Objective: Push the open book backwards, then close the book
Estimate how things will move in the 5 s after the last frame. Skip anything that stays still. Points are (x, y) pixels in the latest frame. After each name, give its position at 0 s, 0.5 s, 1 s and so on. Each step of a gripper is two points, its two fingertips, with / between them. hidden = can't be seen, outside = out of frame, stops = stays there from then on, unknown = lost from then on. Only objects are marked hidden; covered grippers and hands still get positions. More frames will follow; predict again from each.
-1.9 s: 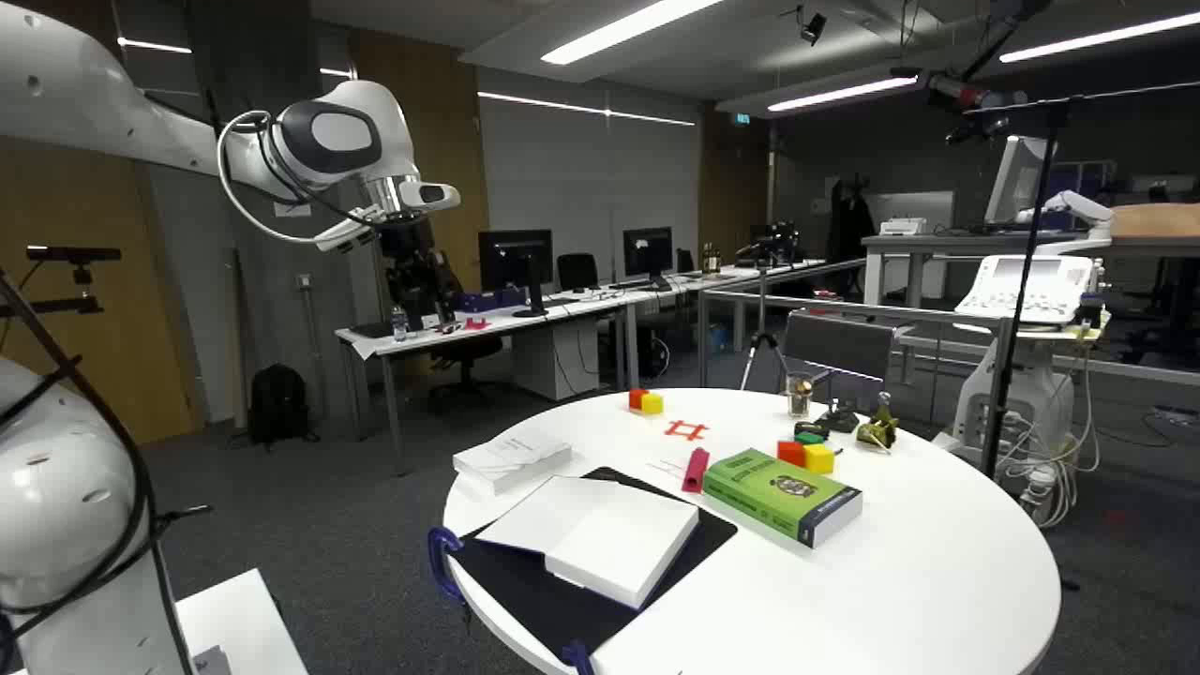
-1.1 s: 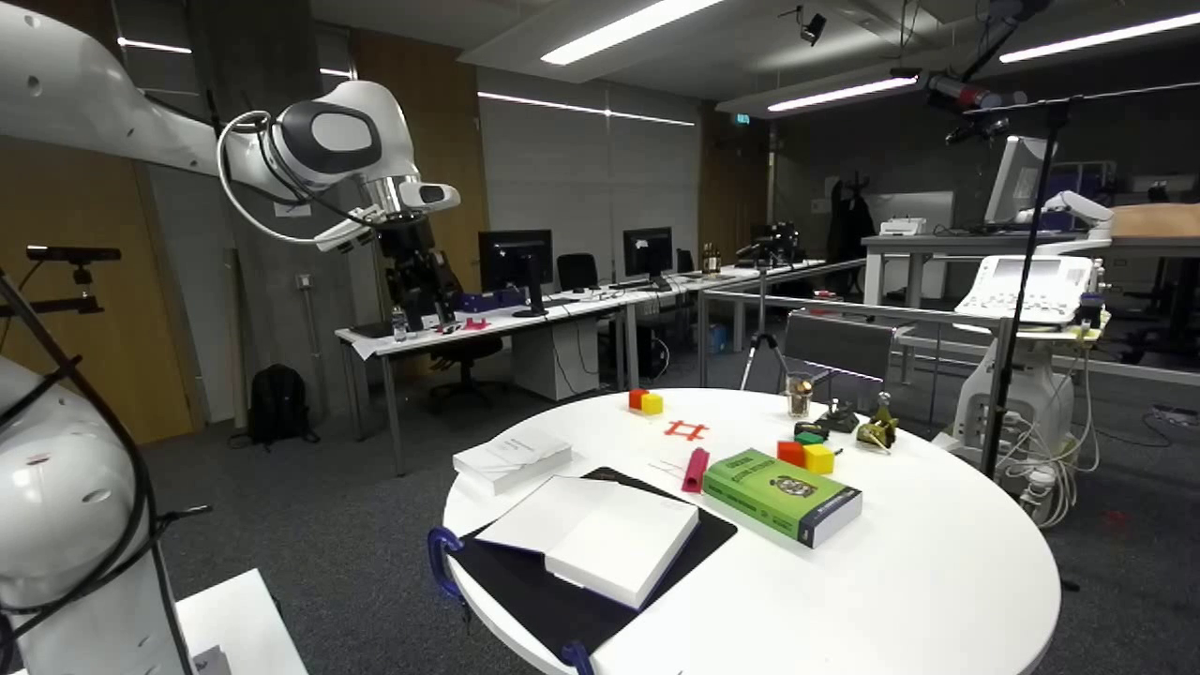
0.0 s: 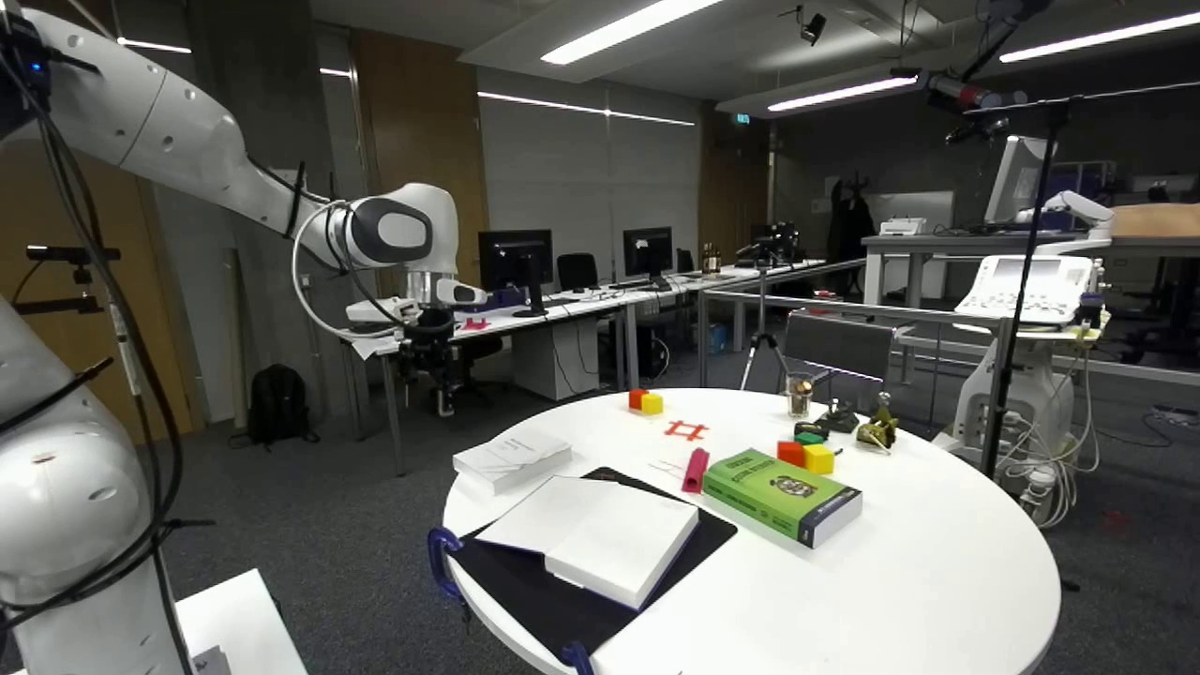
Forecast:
gripper: (449, 413)/(418, 407) (448, 457)/(417, 445) (452, 523)/(419, 506) (467, 584)/(434, 560) (490, 595)/(456, 573) (522, 581)/(484, 565) (526, 586)/(488, 571) (539, 581)/(501, 567) (550, 568)/(511, 556) stops

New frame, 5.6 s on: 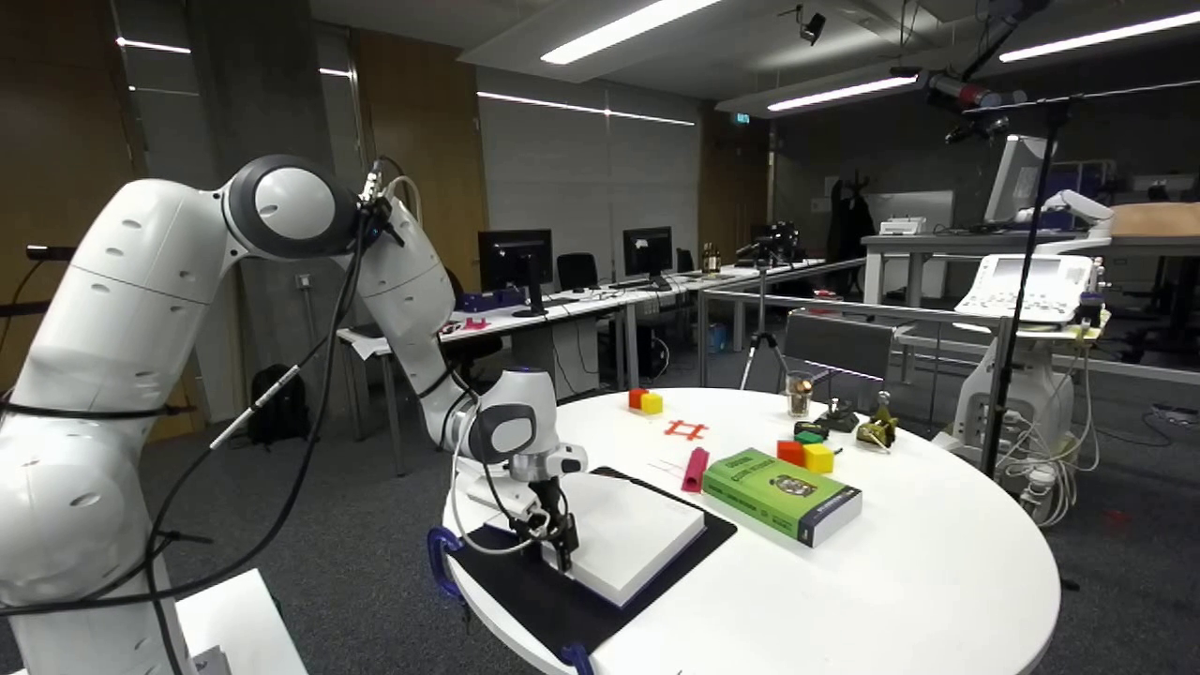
blue hardcover book: (598, 531) (612, 527) (626, 525) (640, 523) (649, 523) stops
gripper: (565, 570)/(530, 554) (582, 569)/(549, 550) (596, 560)/(563, 541) (608, 555)/(575, 537) (624, 563)/(591, 544) (632, 566)/(598, 546) (616, 533)/(583, 517) (572, 496)/(533, 492) (562, 467)/(520, 484) (556, 449)/(518, 478) (549, 462)/(513, 494)

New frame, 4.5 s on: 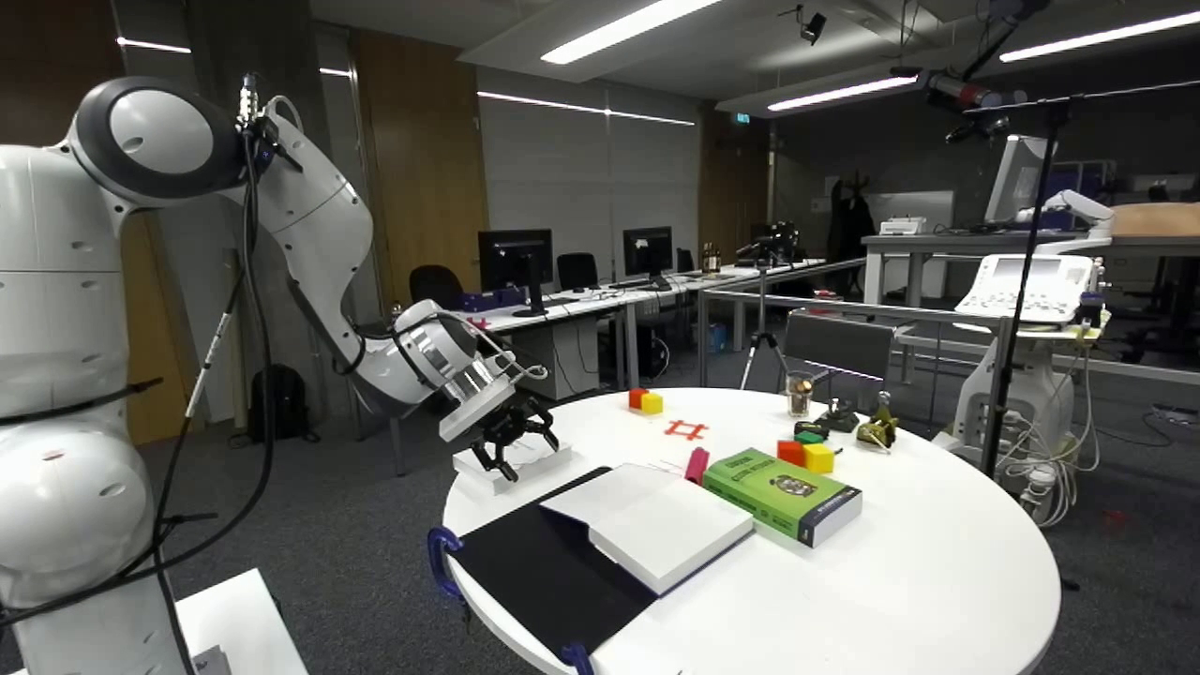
gripper: (557, 449)/(519, 477) (549, 461)/(513, 492) (549, 479)/(514, 510) (549, 485)/(514, 517) (563, 484)/(529, 517) (570, 479)/(539, 513) (574, 488)/(543, 521) (581, 490)/(551, 523) (587, 489)/(558, 522) (592, 487)/(565, 520) (595, 482)/(568, 517)

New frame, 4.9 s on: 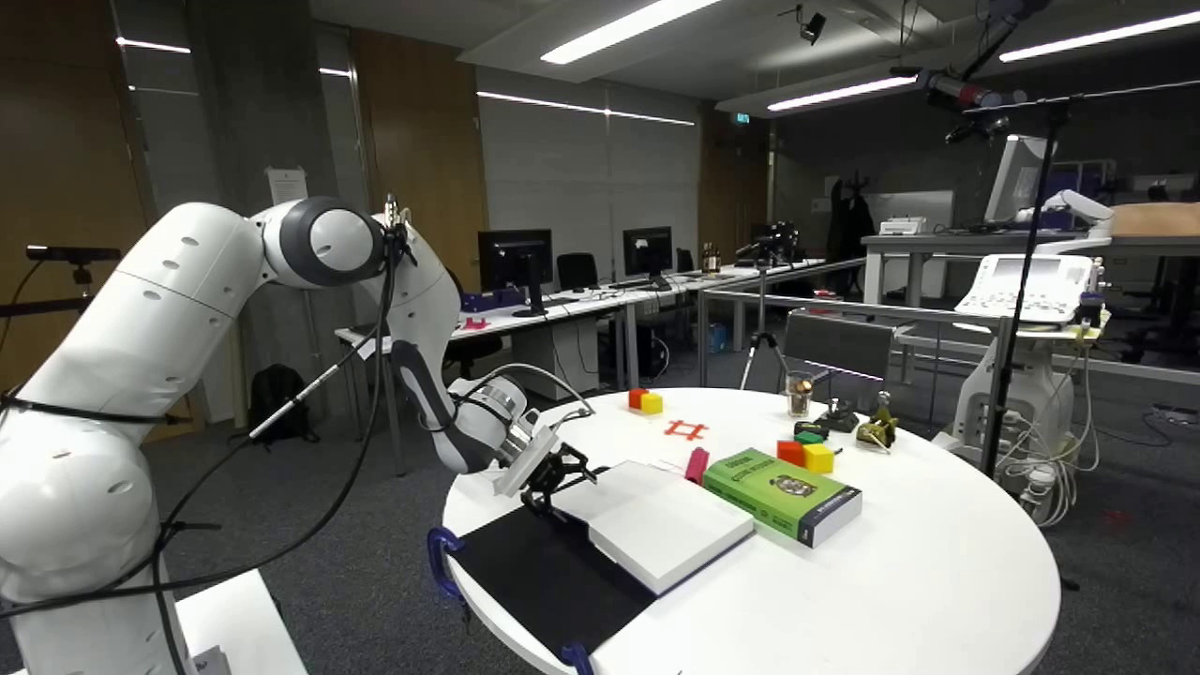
blue hardcover book: (654, 521) (656, 519) (658, 516) (662, 512) (668, 507) (673, 504) (678, 501) (682, 502) (684, 505) (688, 519) (693, 536)
gripper: (594, 483)/(567, 518) (599, 481)/(572, 516) (606, 482)/(580, 516) (615, 478)/(588, 512) (620, 470)/(595, 504) (627, 460)/(602, 494) (632, 453)/(607, 485) (634, 454)/(607, 482) (637, 444)/(611, 470) (649, 442)/(623, 467) (656, 462)/(630, 484)

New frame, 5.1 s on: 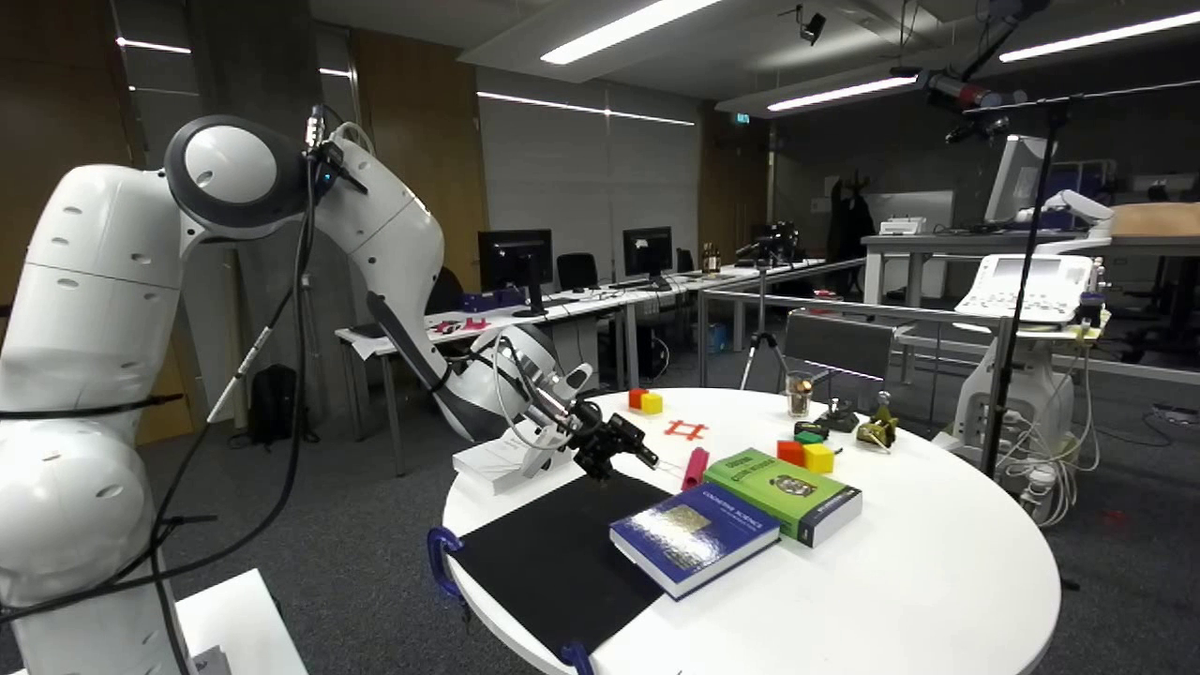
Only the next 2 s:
gripper: (657, 464)/(630, 486) (651, 480)/(622, 494) (631, 461)/(601, 471) (601, 431)/(573, 438) (566, 410)/(534, 412)

